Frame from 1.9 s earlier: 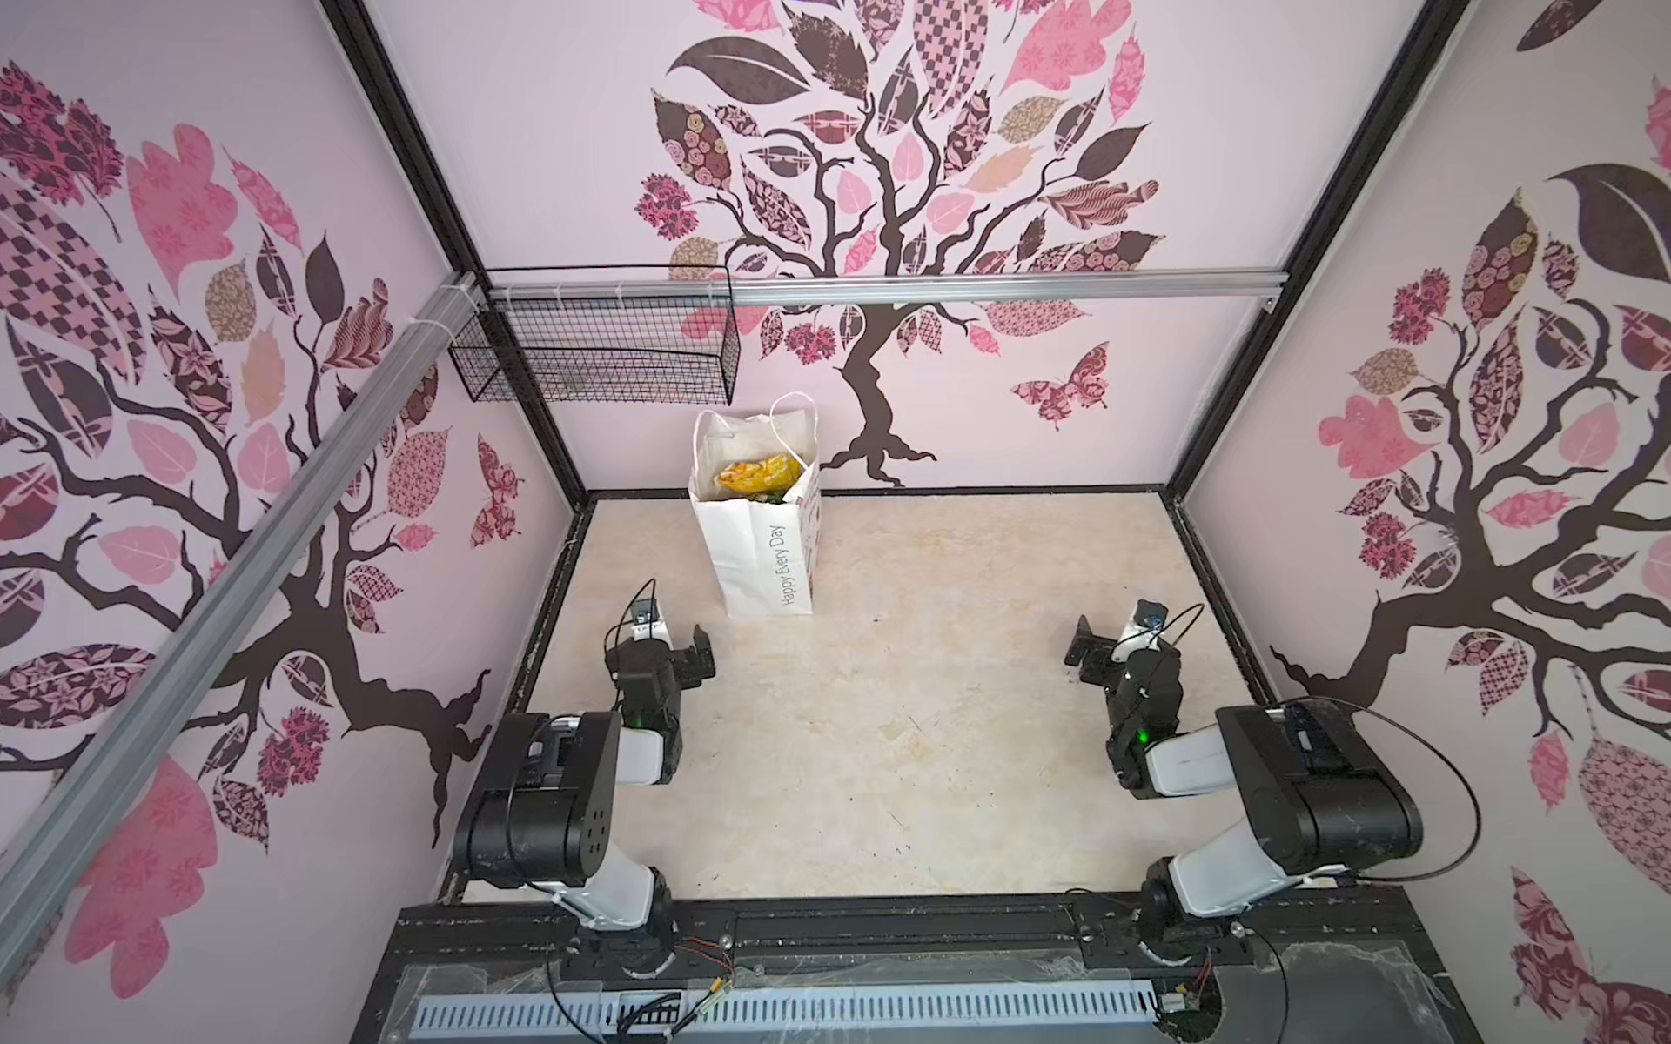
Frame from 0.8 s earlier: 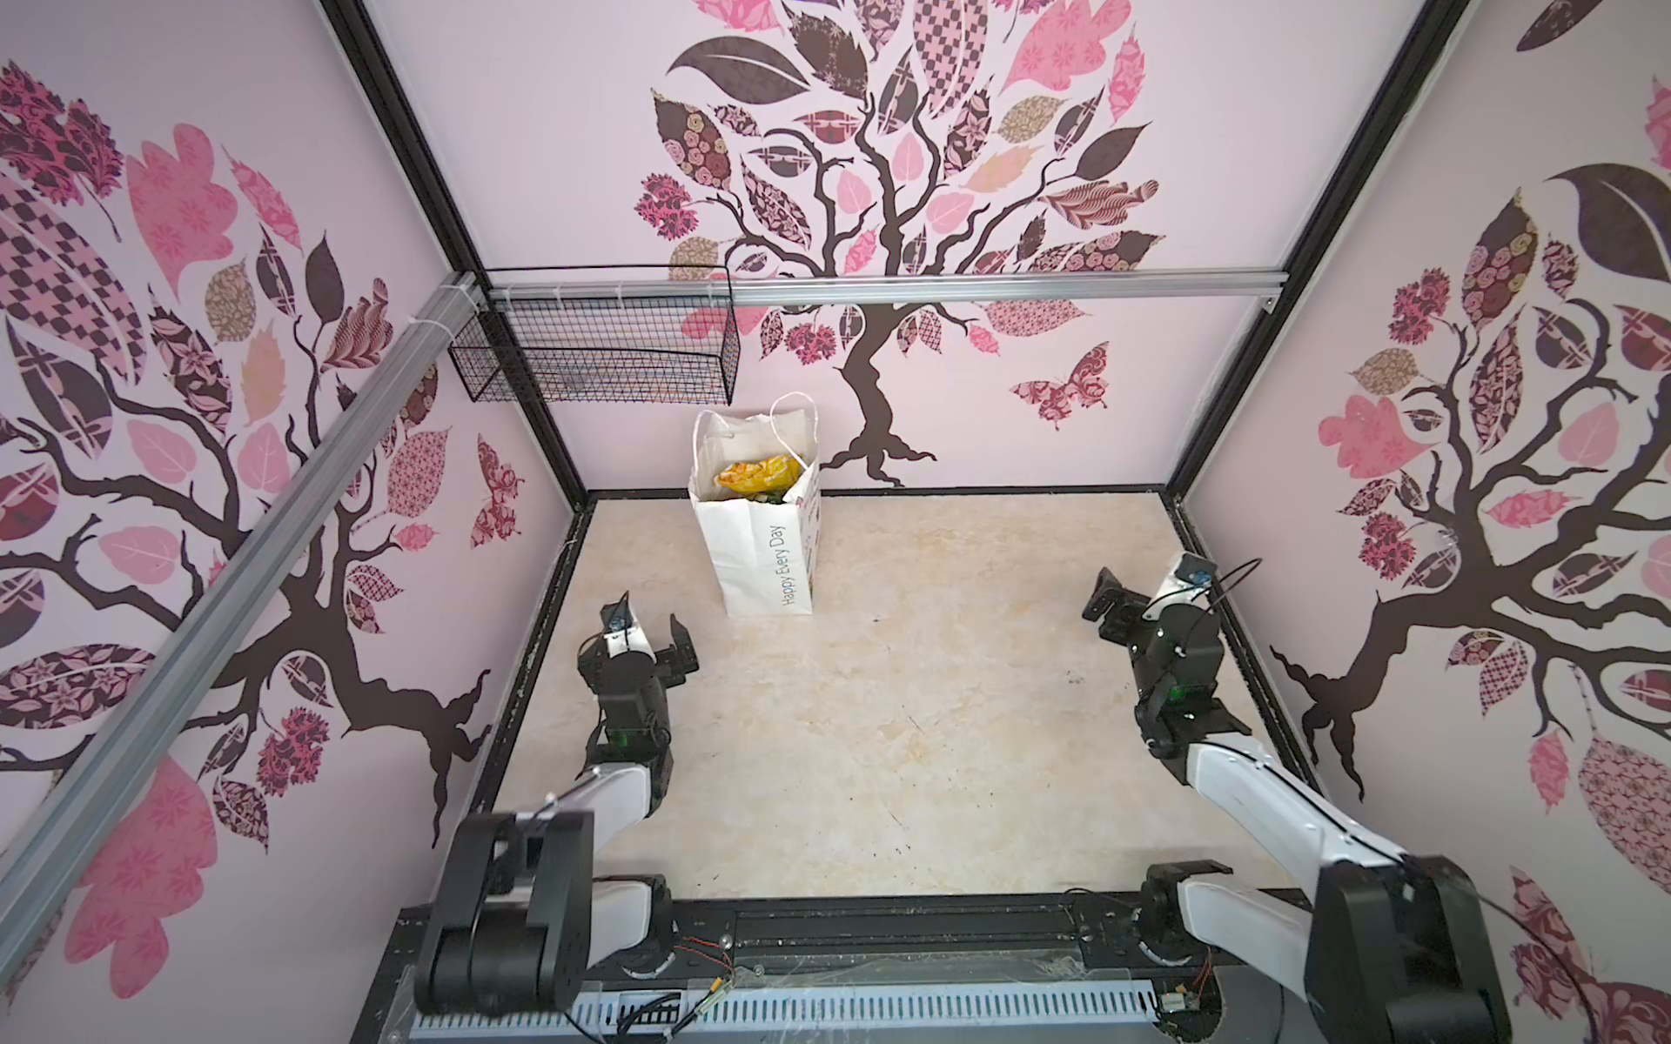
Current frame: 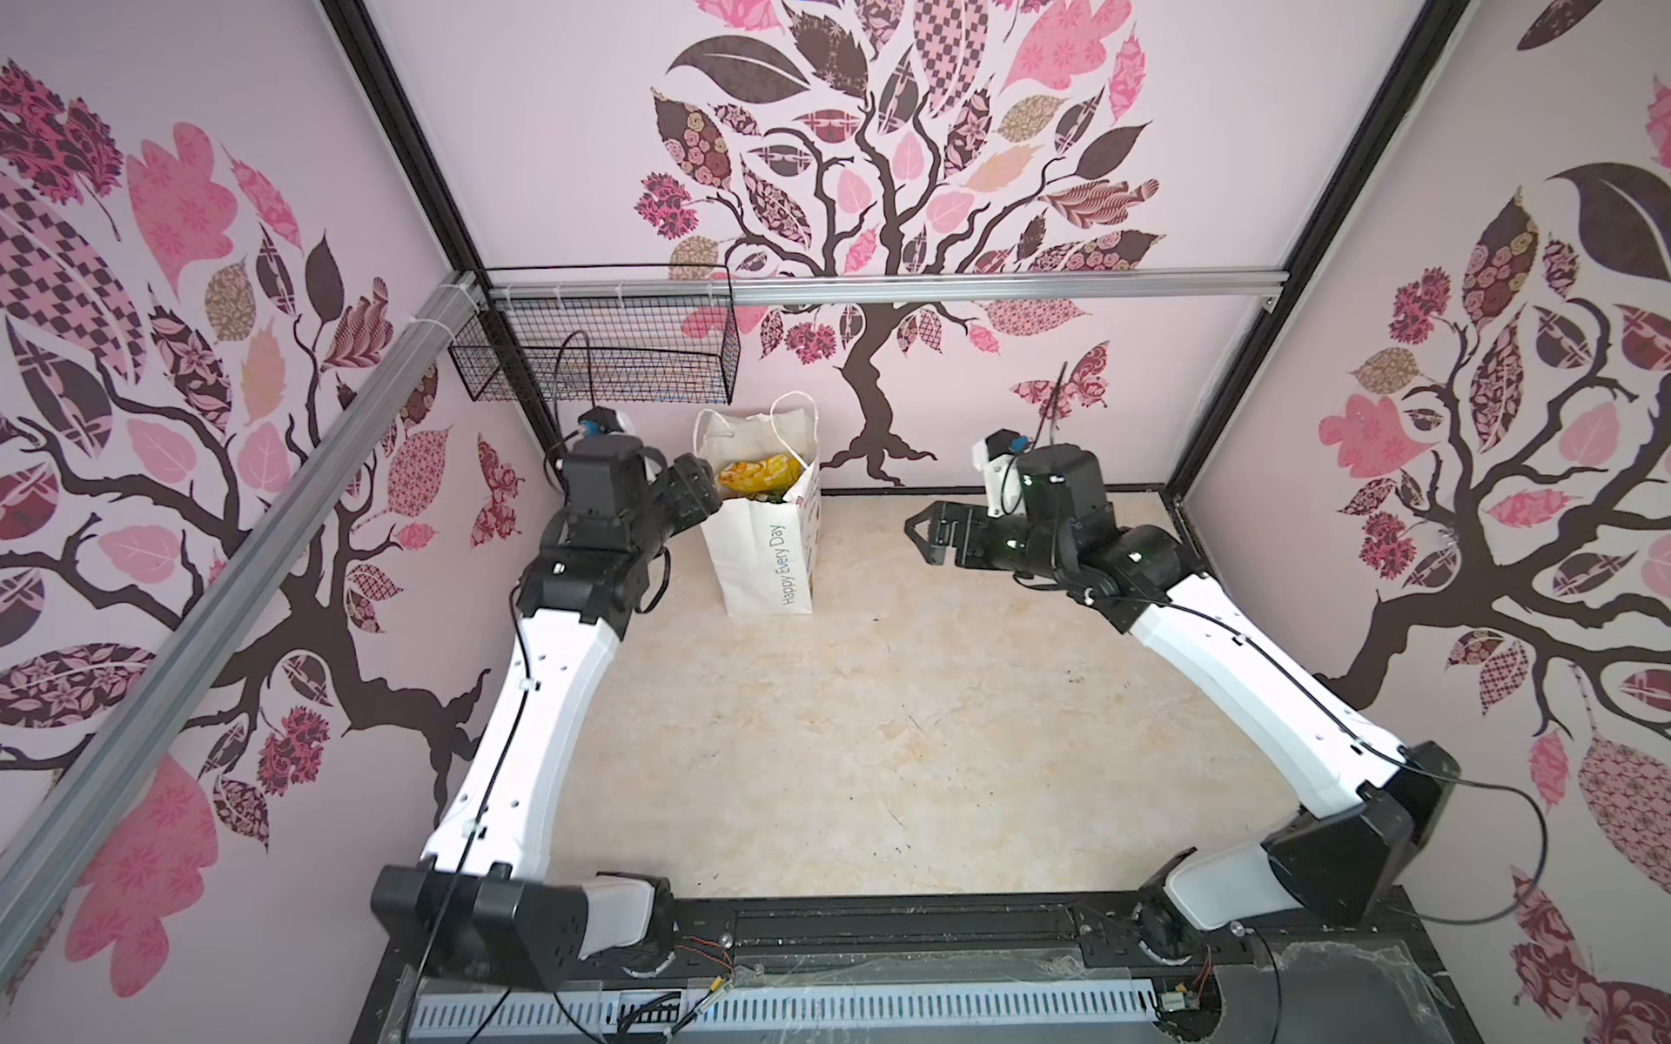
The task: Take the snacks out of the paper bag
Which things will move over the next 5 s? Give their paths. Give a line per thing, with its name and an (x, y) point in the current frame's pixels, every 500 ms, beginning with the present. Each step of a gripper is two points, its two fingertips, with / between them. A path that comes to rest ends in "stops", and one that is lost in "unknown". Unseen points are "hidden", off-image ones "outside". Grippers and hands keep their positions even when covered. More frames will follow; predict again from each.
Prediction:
white paper bag: (757, 514) (757, 514) (757, 514) (757, 523) (816, 581) (895, 649) (913, 661) stops
yellow snack packet: (760, 478) (760, 478) (757, 478) (761, 484) (821, 542) (896, 604) (905, 616) stops
robot's left gripper: (655, 491)/(704, 466) (653, 485)/(700, 470) (685, 494)/(703, 488) (700, 497)/(703, 496) (762, 552)/(764, 551) (859, 655)/(863, 655) (836, 639)/(875, 636) (800, 563)/(848, 565) (918, 544)/(963, 555) (885, 549)/(933, 562) (762, 559)/(822, 572)
robot's right gripper: (908, 525)/(966, 531) (831, 457)/(889, 467) (793, 460)/(829, 473) (802, 477)/(806, 479) (853, 534)/(855, 535) (947, 618)/(952, 618) (956, 625)/(989, 628) (982, 568)/(1025, 571) (980, 568)/(1032, 566) (961, 578)/(1006, 573) (888, 601)/(937, 591)

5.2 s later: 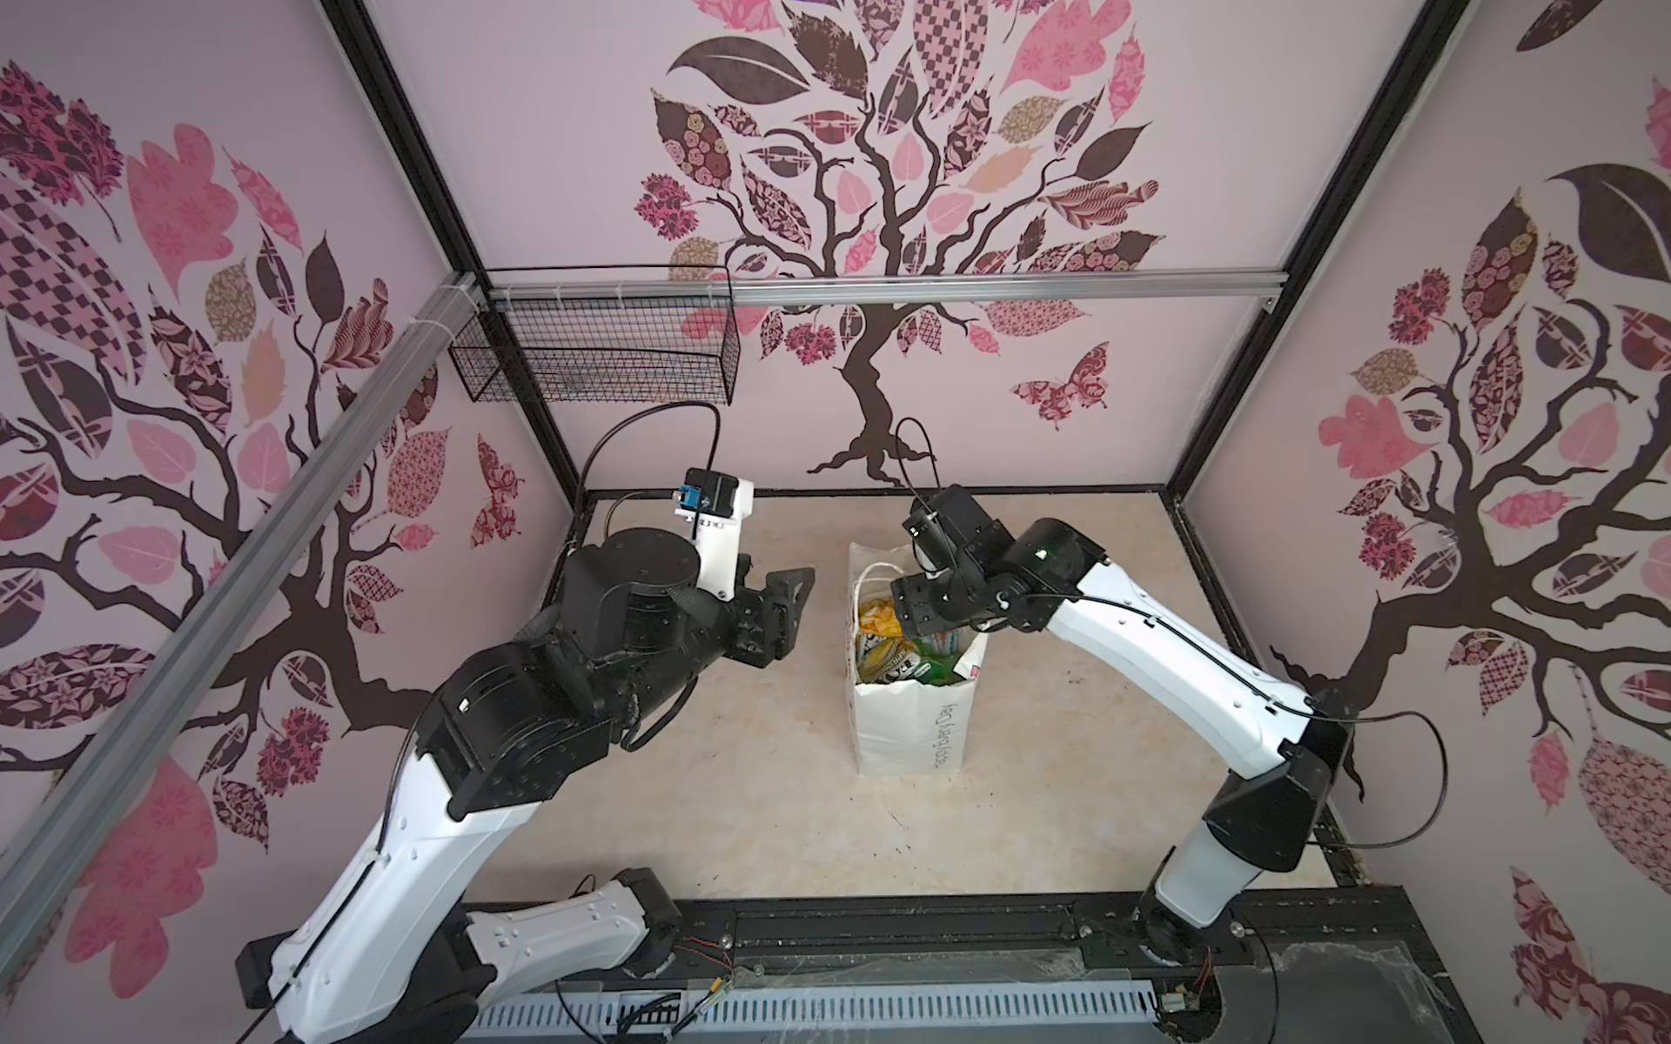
yellow snack packet: (903, 616) (898, 621) (897, 619) (902, 602) (911, 549) (935, 459) (891, 479) (861, 512) (841, 525) (830, 512) (755, 462)
robot's left gripper: (751, 559)/(812, 574) (754, 564)/(817, 581) (759, 566)/(827, 592) (760, 568)/(841, 604) (764, 564)/(845, 596) (794, 540)/(863, 537) (810, 521)/(821, 471) (839, 532)/(839, 478) (849, 530)/(852, 514) (837, 508)/(840, 503) (757, 460)/(764, 457)
robot's right gripper: (897, 612)/(948, 599) (897, 612)/(954, 593) (912, 615)/(922, 611) (923, 590)/(925, 589) (933, 553)/(935, 553) (960, 477)/(962, 476) (929, 492)/(931, 491) (896, 525)/(898, 524) (878, 545)/(886, 538) (884, 540)/(932, 496) (983, 554)/(1036, 517)

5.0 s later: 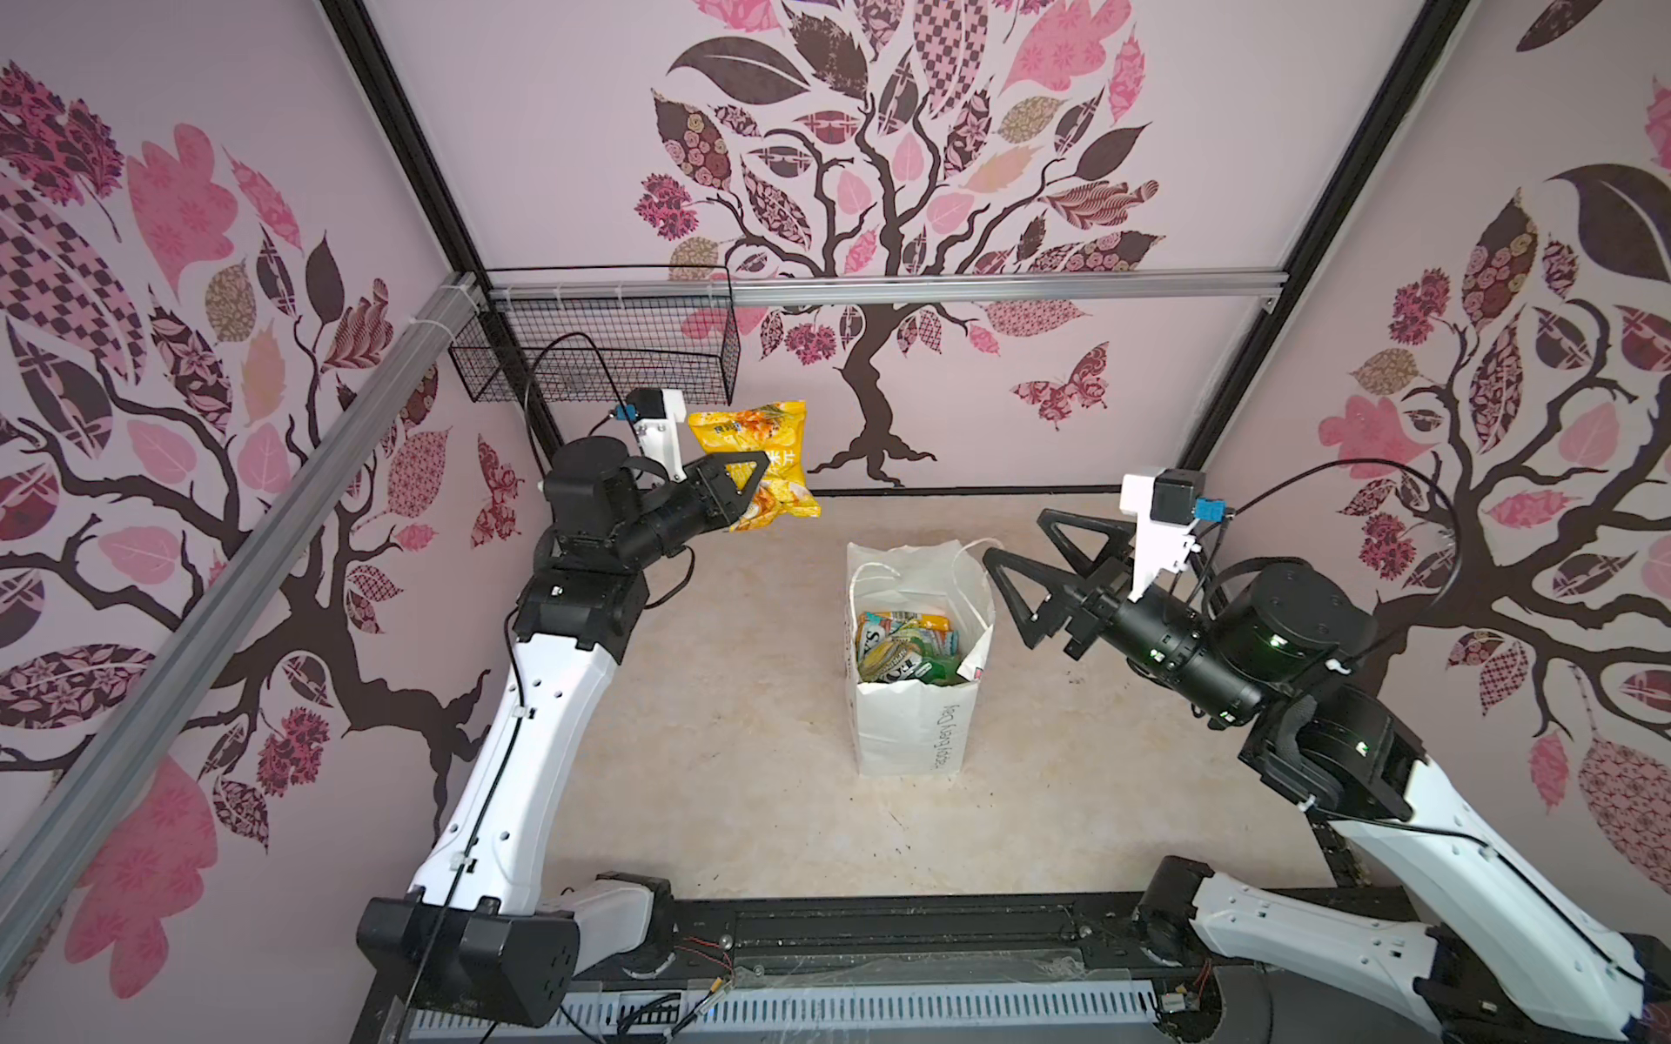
yellow snack packet: (755, 462) (744, 522) (756, 583) (764, 606) (760, 608) (760, 608) hidden hidden hidden hidden (760, 608)
robot's left gripper: (757, 460)/(764, 457) (742, 519)/(748, 515) (752, 583)/(761, 578) (733, 610)/(763, 594) (694, 555)/(740, 535) (757, 504)/(815, 507) (849, 559)/(908, 621) (817, 601)/(872, 667) (799, 594)/(858, 661) (788, 583)/(850, 648) (778, 579)/(843, 642)
robot's right gripper: (983, 554)/(1036, 517) (964, 566)/(1021, 533) (955, 582)/(1012, 552) (958, 588)/(1015, 560) (952, 572)/(1010, 546) (906, 566)/(961, 547) (877, 604)/(927, 588) (864, 630)/(918, 616) (862, 648)/(920, 634) (862, 665)/(920, 650) (876, 652)/(884, 651)

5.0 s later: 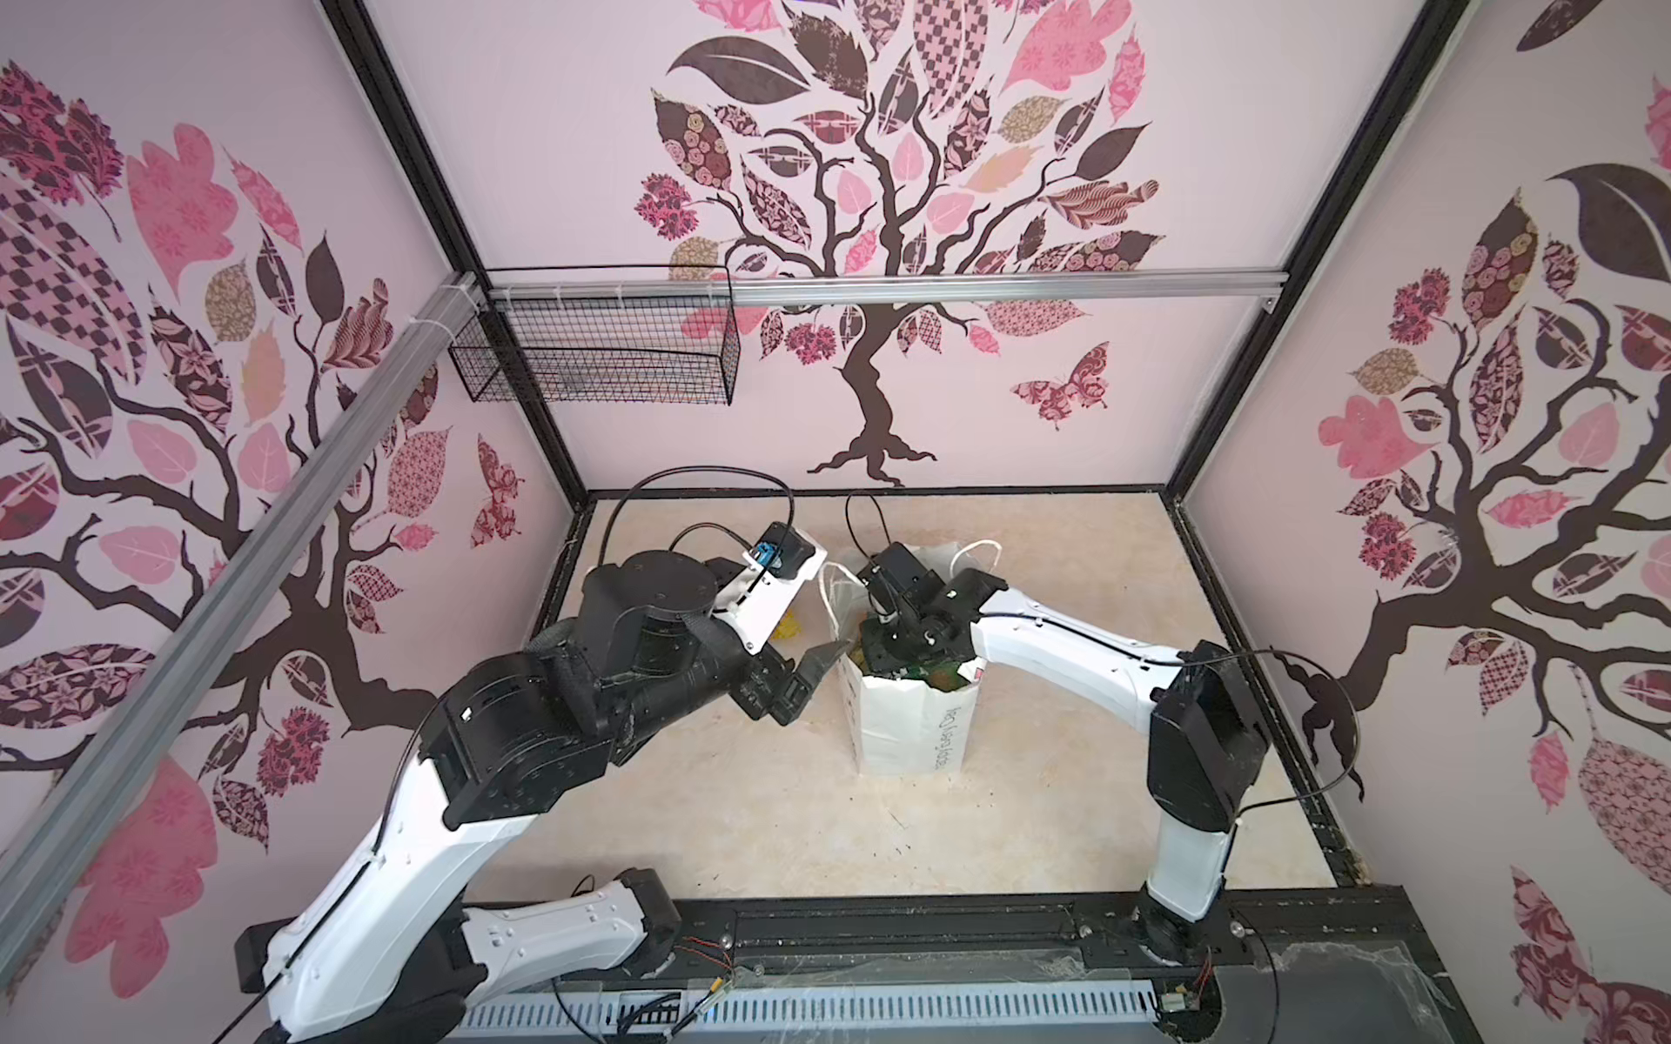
green and yellow Fox's candy packet: (911, 668) (911, 663) (911, 645) (927, 597) (929, 538) (920, 509) (908, 514) (903, 514) (894, 511) (863, 485) (832, 458)
robot's left gripper: (778, 580)/(844, 642) (770, 579)/(838, 640) (770, 577)/(839, 637) (770, 571)/(841, 629) (761, 539)/(838, 571) (782, 482)/(847, 481) (852, 485)/(873, 450) (877, 480)/(881, 460) (876, 475)/(879, 462) (878, 478)/(883, 470) (836, 443)/(842, 437)
robot's right gripper: (876, 652)/(886, 650) (885, 649)/(896, 647) (901, 612)/(912, 611) (913, 560)/(924, 560) (932, 485)/(943, 484) (921, 467)/(931, 465) (904, 474)/(913, 470) (895, 474)/(904, 470) (886, 482)/(908, 472) (892, 494)/(939, 471) (956, 487)/(1008, 463)

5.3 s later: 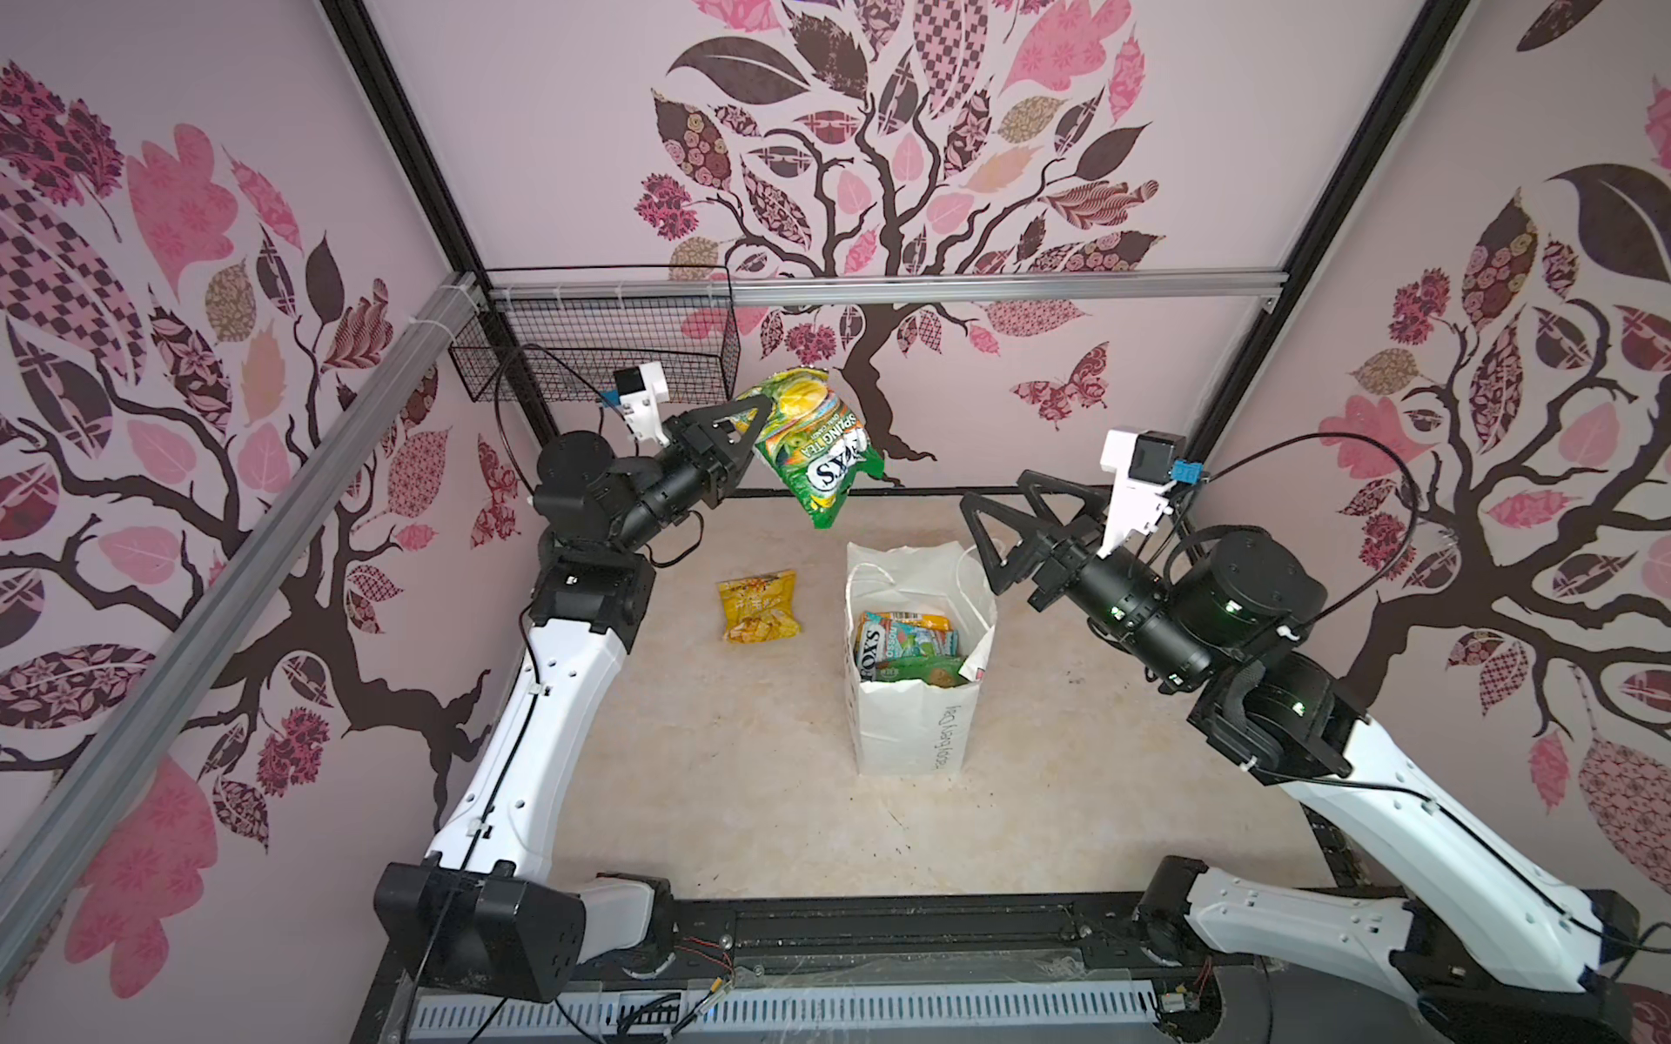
green and yellow Fox's candy packet: (812, 441) (795, 511) (777, 580) (760, 650) (762, 669) (748, 694) stops
robot's left gripper: (765, 413)/(766, 403) (709, 497)/(710, 485) (713, 596)/(715, 583) (720, 642)/(722, 629) (722, 666)/(727, 646) (695, 694)/(714, 647) (663, 628)/(699, 590) (727, 556)/(782, 561) (806, 588)/(857, 657) (801, 588)/(852, 669) (801, 588)/(852, 673)
robot's right gripper: (962, 499)/(1017, 477) (972, 510)/(1030, 488) (962, 528)/(1022, 506) (955, 534)/(1017, 513) (954, 538)/(1017, 518) (952, 538)/(1016, 518) (946, 528)/(1009, 505) (883, 543)/(947, 516) (885, 544)/(937, 539) (884, 563)/(922, 560) (884, 619)/(913, 613)

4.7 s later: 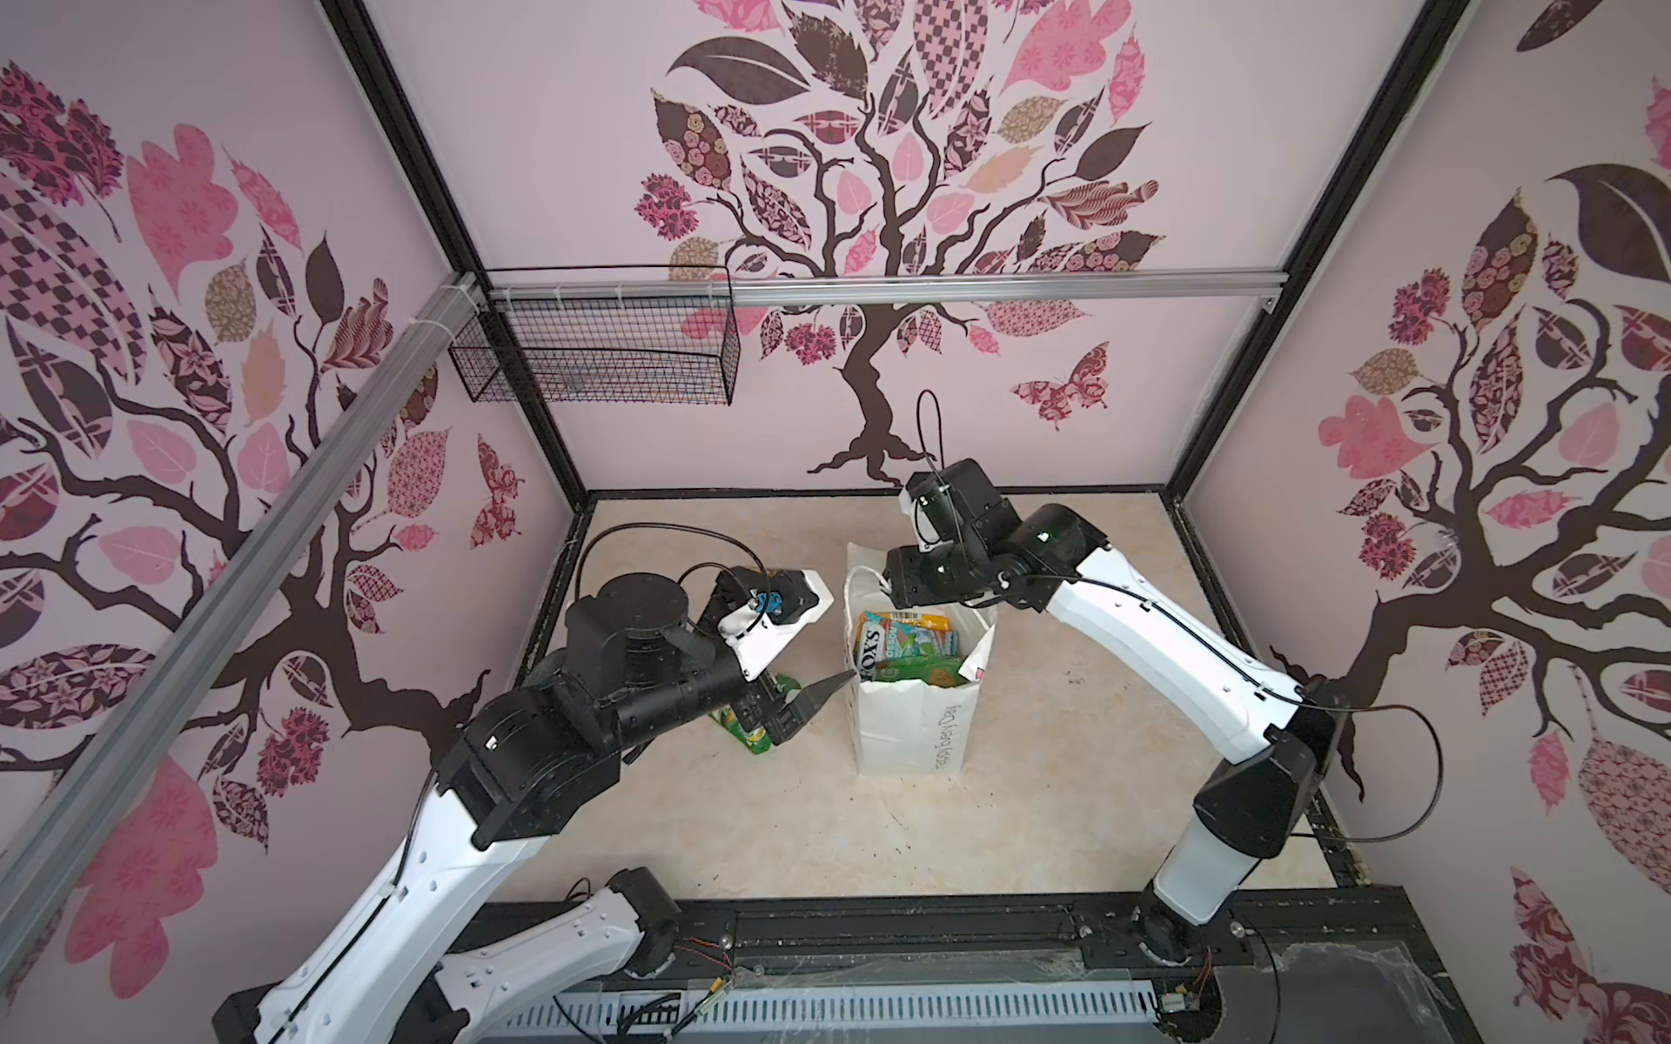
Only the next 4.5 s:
robot's right gripper: (882, 584)/(916, 580) (880, 634)/(909, 628) (869, 655)/(902, 647) (858, 674)/(904, 662) (861, 679)/(896, 669) (880, 675)/(883, 674) (884, 670)/(886, 670) (890, 624)/(892, 623) (902, 588)/(904, 588) (883, 649)/(917, 642)

